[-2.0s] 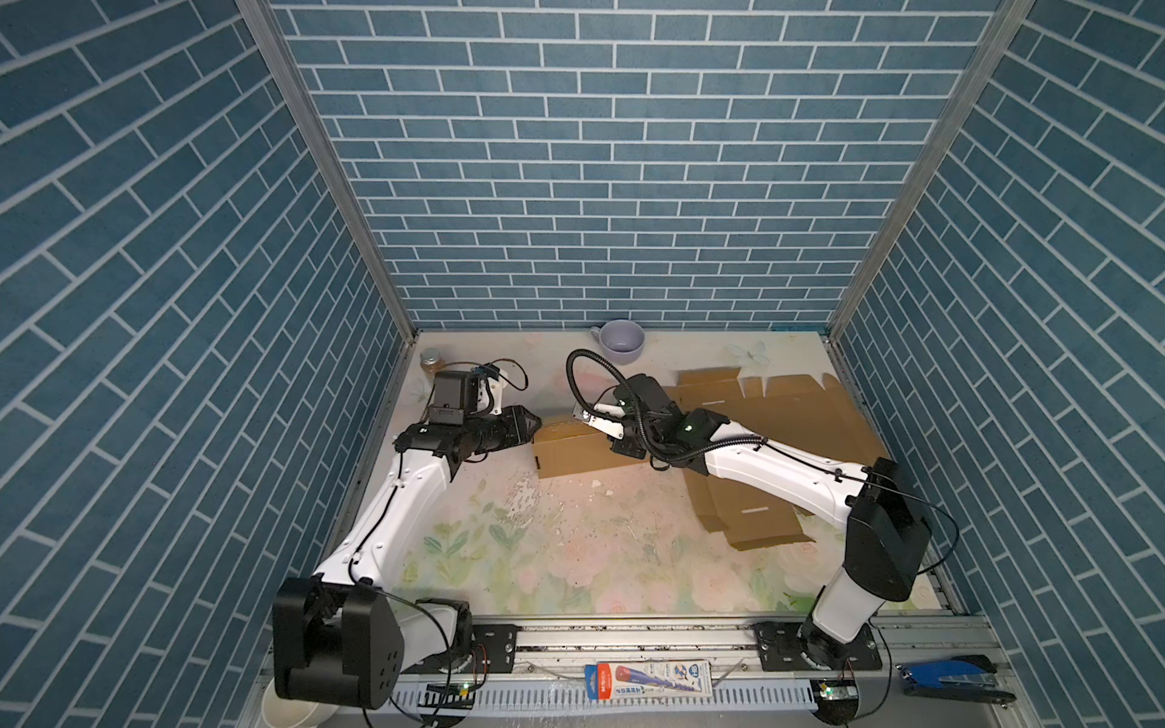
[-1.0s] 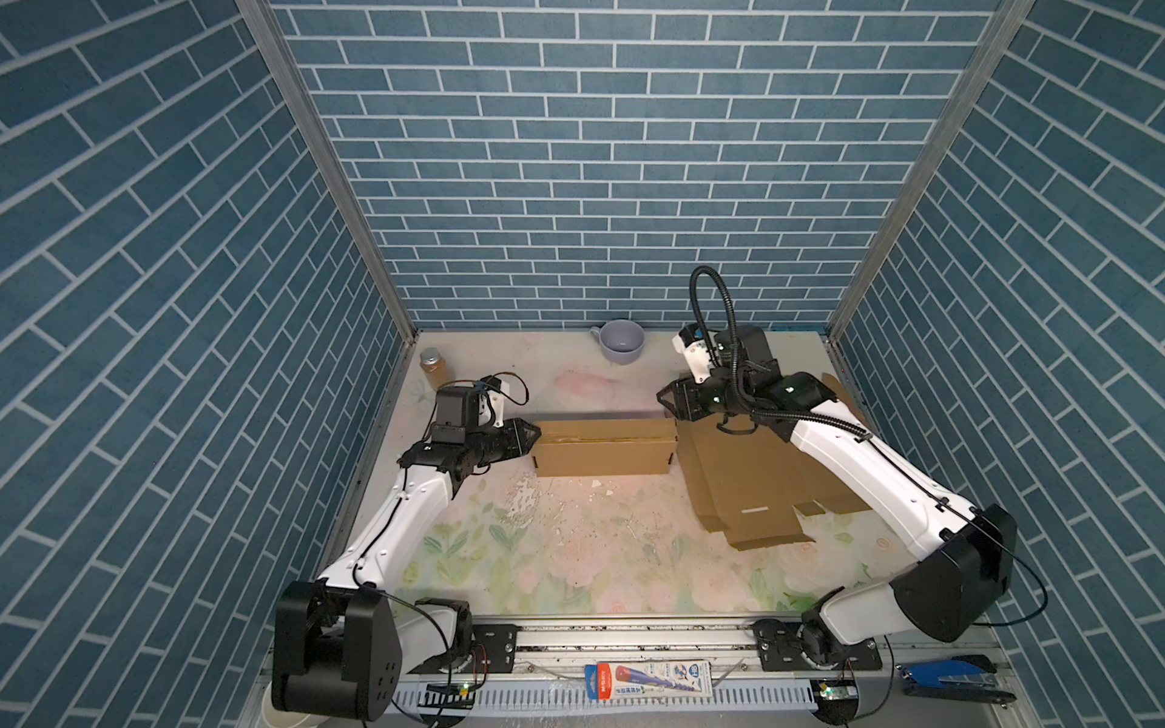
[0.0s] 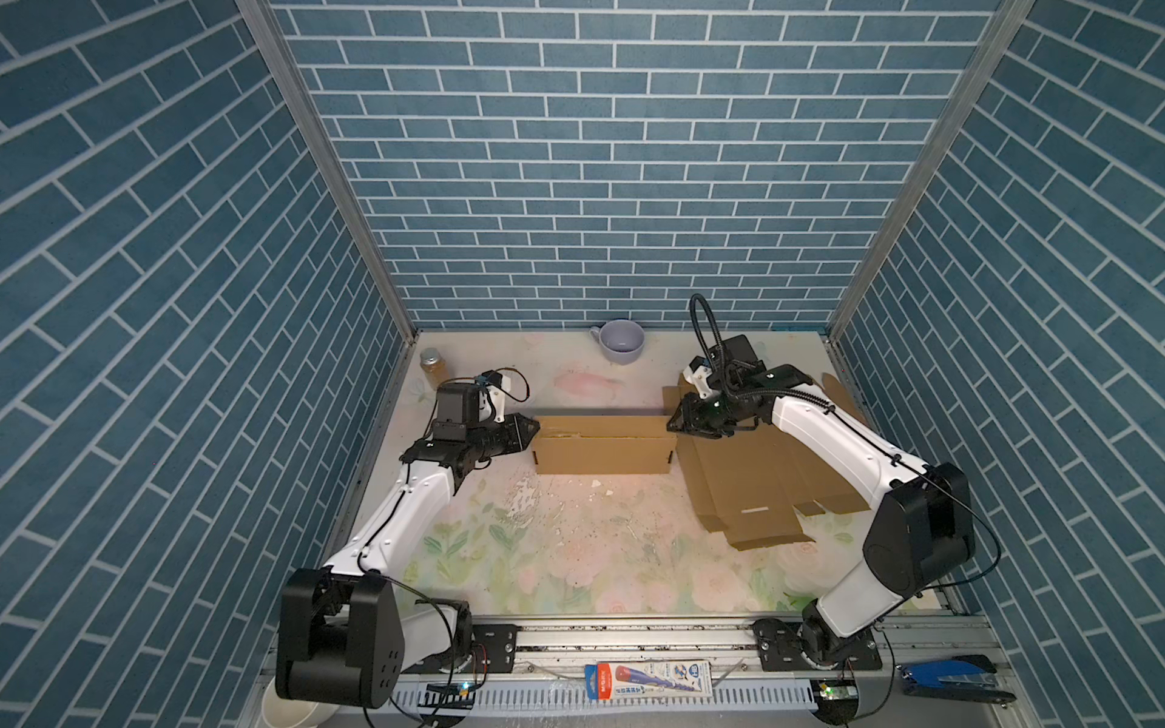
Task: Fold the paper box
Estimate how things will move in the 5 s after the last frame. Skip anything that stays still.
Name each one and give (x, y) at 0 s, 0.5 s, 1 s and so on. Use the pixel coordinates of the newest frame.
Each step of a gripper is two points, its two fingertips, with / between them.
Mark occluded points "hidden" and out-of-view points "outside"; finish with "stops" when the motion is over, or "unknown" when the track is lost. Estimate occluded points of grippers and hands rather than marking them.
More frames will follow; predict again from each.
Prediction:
closed brown cardboard box: (603, 444) (603, 442) (586, 457) (580, 471) (573, 482) (496, 479) (450, 477) stops
robot's left gripper: (532, 429)/(538, 428) (532, 427)/(538, 426) (509, 458)/(529, 453) (499, 470)/(523, 464) (471, 445)/(512, 431) (440, 428)/(482, 409) (454, 421)/(490, 408) (500, 428)/(547, 430) (480, 426)/(520, 425) (491, 424)/(525, 423) (482, 419)/(514, 415)
robot's right gripper: (668, 428)/(681, 430) (665, 427)/(675, 430) (643, 468)/(659, 466) (633, 481)/(660, 484) (617, 482)/(640, 487) (534, 463)/(553, 468) (535, 462)/(558, 466) (667, 458)/(698, 451) (681, 470)/(704, 458) (698, 460)/(700, 458) (695, 453)/(696, 453)

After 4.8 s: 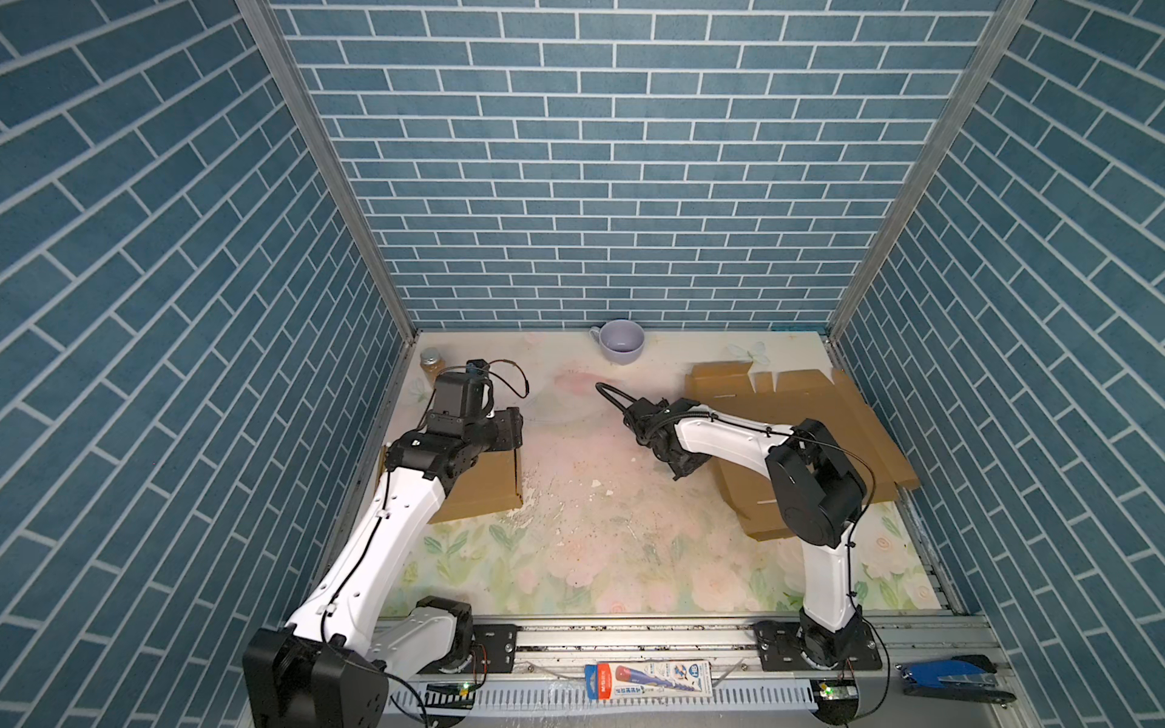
brown cardboard box blank: (794, 444) (789, 444) (788, 444) (791, 444) (768, 435) (702, 440) (683, 444) stops
robot's left gripper: (488, 422)/(521, 420) (486, 416)/(517, 412) (504, 424)/(533, 420) (507, 426)/(536, 421) (505, 422)/(534, 419) (493, 406)/(523, 403) (527, 417)/(561, 418) (566, 412)/(596, 418) (572, 422)/(595, 427) (587, 425)/(594, 426) (605, 416)/(605, 416)
robot's right gripper: (704, 451)/(704, 451) (670, 482)/(676, 476) (692, 484)/(715, 469) (709, 480)/(724, 466) (717, 471)/(717, 470) (670, 513)/(671, 511) (683, 501)/(699, 481) (761, 482)/(786, 490) (750, 497)/(775, 511) (750, 508)/(760, 514) (757, 520)/(757, 520)

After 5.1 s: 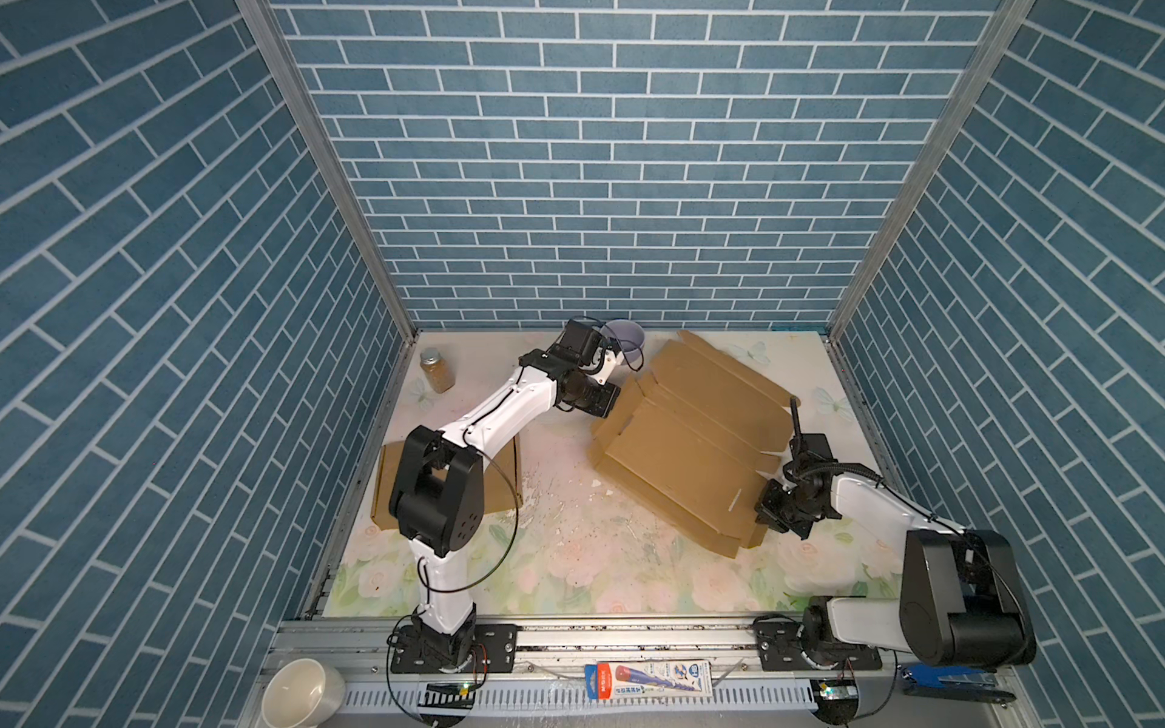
brown cardboard box blank: (695, 442) (678, 422) (650, 433) (652, 442) (650, 440) (645, 436) (650, 453) (665, 488) (668, 484) (662, 480) (654, 479)
robot's left gripper: (613, 405)/(613, 405) (588, 433)/(588, 433) (606, 499)/(621, 502) (605, 438)/(626, 443) (615, 446)/(633, 449) (607, 467)/(625, 470) (607, 404)/(627, 410) (605, 409)/(625, 415) (637, 443)/(652, 448) (626, 477)/(637, 479) (627, 482)/(636, 483)
robot's right gripper: (758, 521)/(759, 522) (757, 472)/(757, 472) (728, 403)/(748, 407) (747, 462)/(778, 474) (714, 498)/(734, 520) (706, 485)/(711, 491) (733, 474)/(733, 475) (765, 459)/(768, 459) (758, 469)/(783, 476) (749, 479)/(756, 482) (742, 475)/(761, 485)

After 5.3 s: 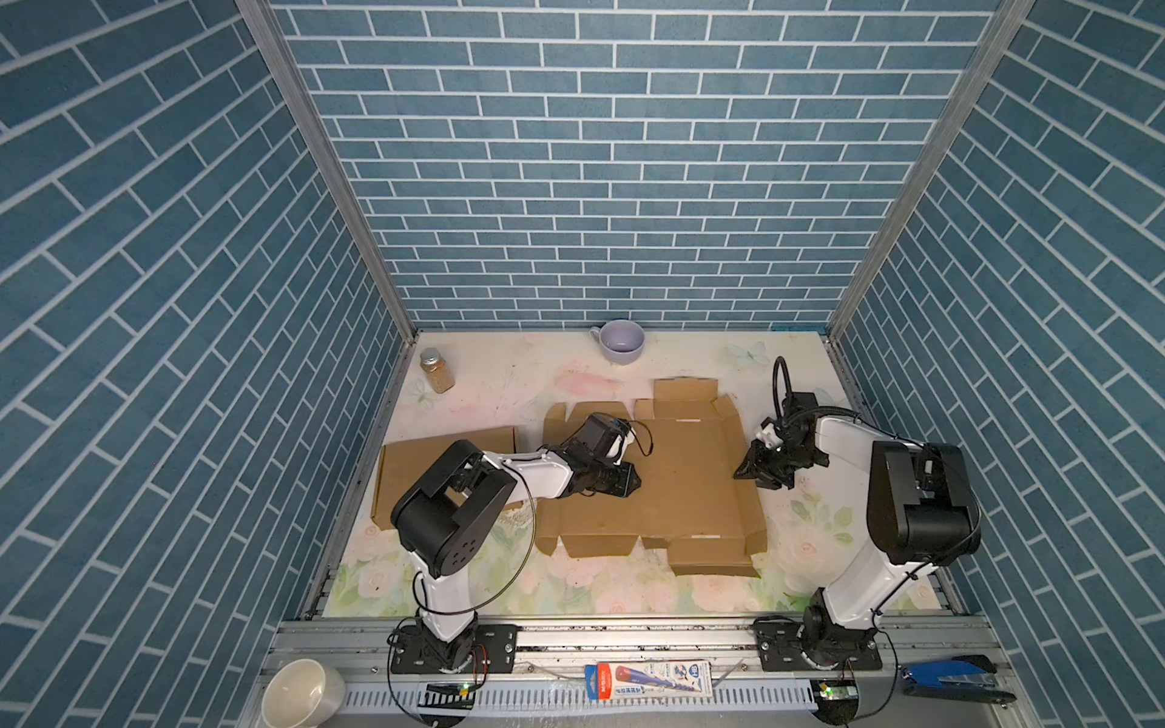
brown cardboard box blank: (653, 479) (674, 479) (694, 477) (695, 477) (688, 477) (685, 477) (683, 480) stops
robot's left gripper: (632, 483)/(640, 485) (623, 450)/(643, 454) (594, 391)/(617, 392) (614, 363)/(639, 361) (626, 372)/(651, 371) (635, 392)/(652, 390) (563, 363)/(581, 362) (583, 401)/(600, 404) (599, 423)/(616, 430) (609, 425)/(625, 431) (612, 427)/(622, 430)
robot's right gripper: (735, 477)/(744, 482) (750, 460)/(751, 460) (758, 409)/(758, 409) (726, 399)/(726, 398) (714, 393)/(715, 392) (703, 394)/(703, 394) (701, 398)/(701, 398) (700, 403)/(700, 402) stops

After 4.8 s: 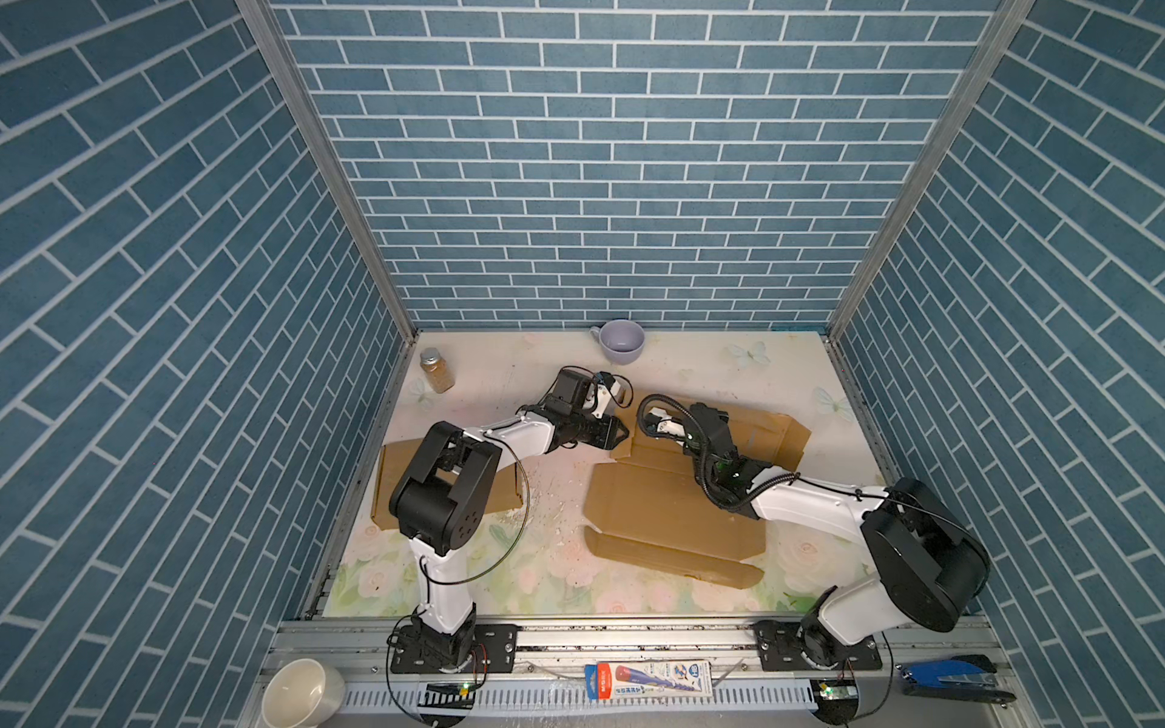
brown cardboard box blank: (688, 486) (678, 486) (673, 486) (672, 486) (671, 486) (666, 484) stops
robot's left gripper: (611, 429)/(626, 433) (608, 425)/(613, 426) (608, 422)/(614, 422) (598, 437)/(611, 438) (597, 436)/(610, 436) (591, 417)/(607, 419) (601, 412)/(602, 412) stops
robot's right gripper: (699, 406)/(699, 405) (693, 409)/(693, 409) (690, 411)/(690, 411) (688, 412)/(688, 411) (687, 412)/(687, 411) (682, 411)/(682, 411) (673, 422)/(676, 412) (670, 412)/(689, 396) (639, 388)/(661, 385) (630, 397)/(651, 392) (695, 382)/(723, 383)

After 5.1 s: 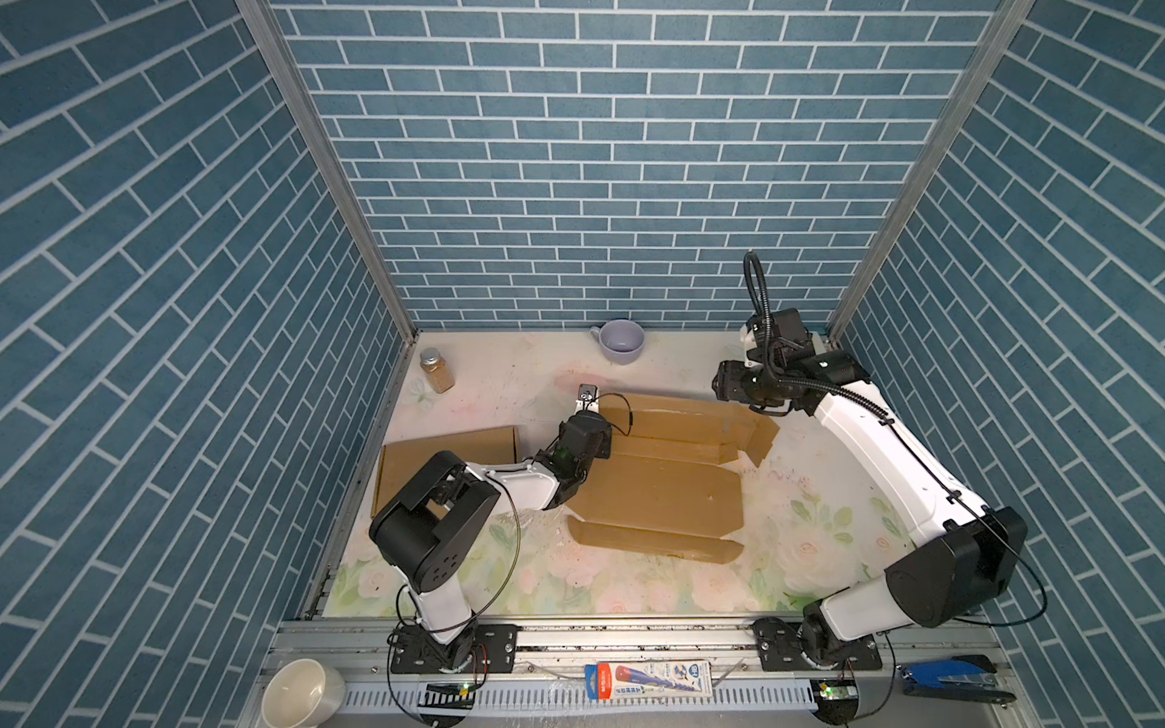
robot's right gripper: (713, 385)/(743, 389) (710, 408)/(739, 418) (710, 407)/(728, 418) (795, 391)/(815, 402) (758, 415)/(773, 421) (740, 428)/(750, 431) (739, 447)/(749, 449) (724, 454)/(734, 456) (734, 478)/(747, 481) (716, 455)/(727, 459) (737, 446)/(749, 450)

